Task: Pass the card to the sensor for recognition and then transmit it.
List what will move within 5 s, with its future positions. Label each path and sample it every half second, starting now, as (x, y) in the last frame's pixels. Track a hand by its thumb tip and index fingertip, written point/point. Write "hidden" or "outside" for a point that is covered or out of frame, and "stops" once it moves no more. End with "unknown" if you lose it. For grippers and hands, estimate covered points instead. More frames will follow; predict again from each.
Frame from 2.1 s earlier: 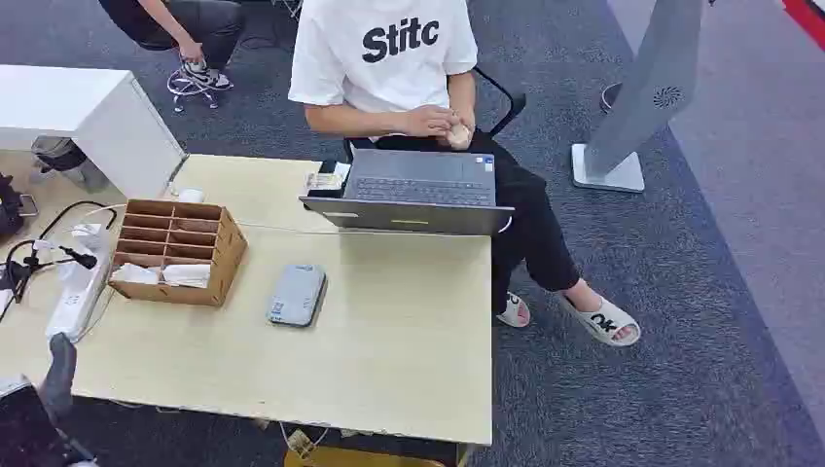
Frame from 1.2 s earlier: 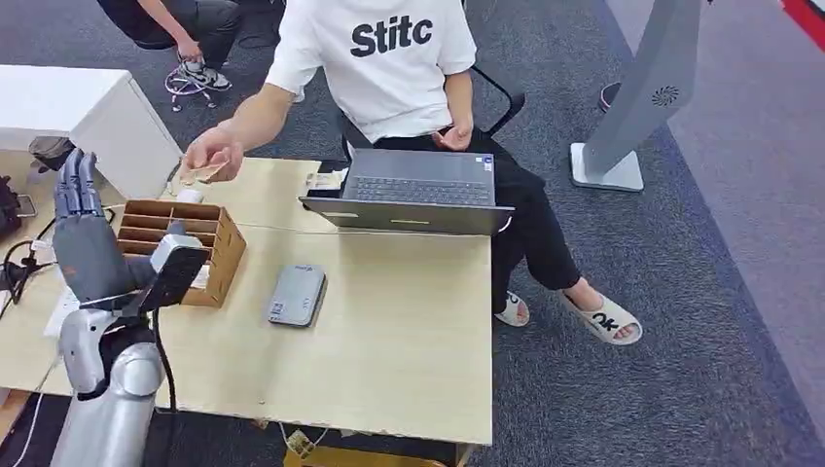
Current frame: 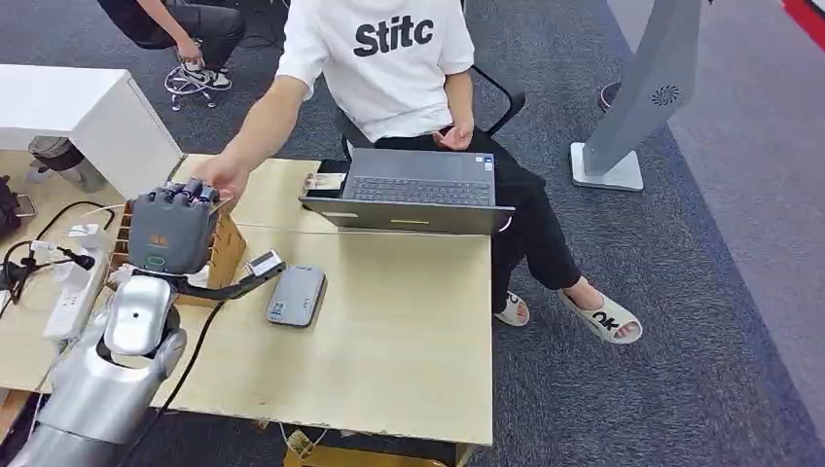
yellow printed card: (206, 208) hidden hidden hidden hidden (299, 300) (289, 297) hidden (238, 204) (246, 183) (242, 173)
robot hand: (210, 213)/(211, 194) (252, 244)/(255, 229) (266, 270)/(270, 257) (276, 284)/(280, 272) (289, 296)/(294, 283) (296, 305)/(302, 292) (283, 296)/(286, 282) (268, 265)/(268, 250) (245, 212)/(243, 193) (246, 212)/(241, 169) (254, 264)/(251, 187)
human hand on the left: (219, 201)/(193, 195) (257, 201)/(241, 202) (269, 201)/(254, 202) (273, 203)/(258, 204) (275, 203)/(260, 205) (277, 204)/(262, 205) (278, 204)/(263, 205) (272, 204)/(256, 205) (244, 198)/(226, 198) (241, 174)/(217, 177) (239, 170)/(223, 175)

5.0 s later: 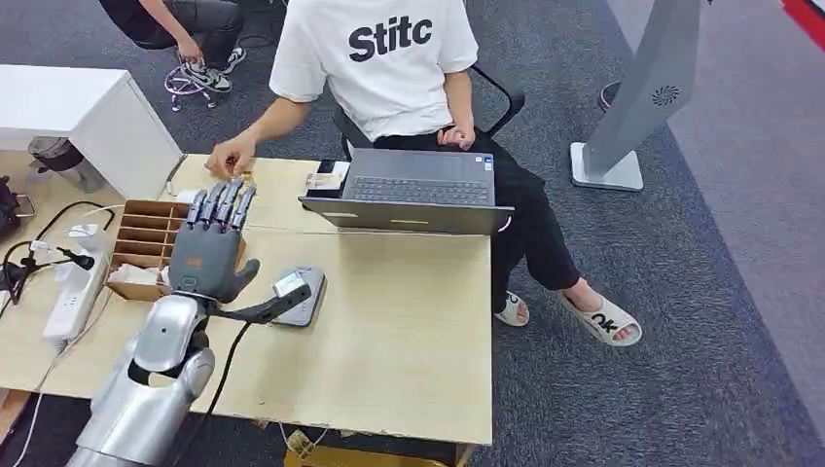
yellow printed card: (242, 173) (259, 181) stops
robot hand: (254, 264)/(251, 187) (208, 298)/(214, 222) (182, 306)/(183, 229) (171, 307)/(166, 230) (192, 305)/(187, 229) (200, 303)/(198, 230) (197, 304)/(196, 231) (194, 304)/(195, 234) (190, 302)/(191, 238) (186, 303)/(187, 245) (181, 311)/(183, 262)

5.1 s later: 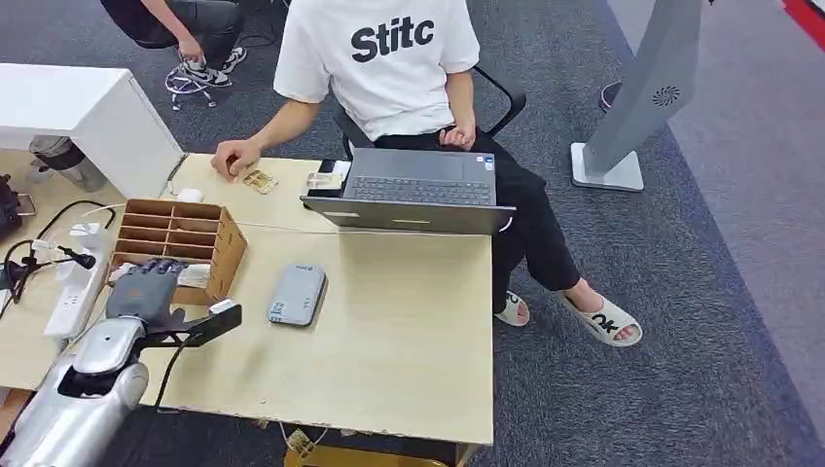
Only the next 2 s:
yellow printed card: hidden hidden hidden (153, 191) (150, 168)
robot hand: (181, 312)/(182, 266) (186, 297)/(186, 273) (190, 274)/(188, 257) (170, 224)/(165, 208) (147, 176)/(142, 159)
human hand on the left: (233, 170)/(224, 175) (233, 170)/(224, 175) (233, 170)/(224, 175) (202, 163)/(188, 173) (161, 150)/(154, 165)

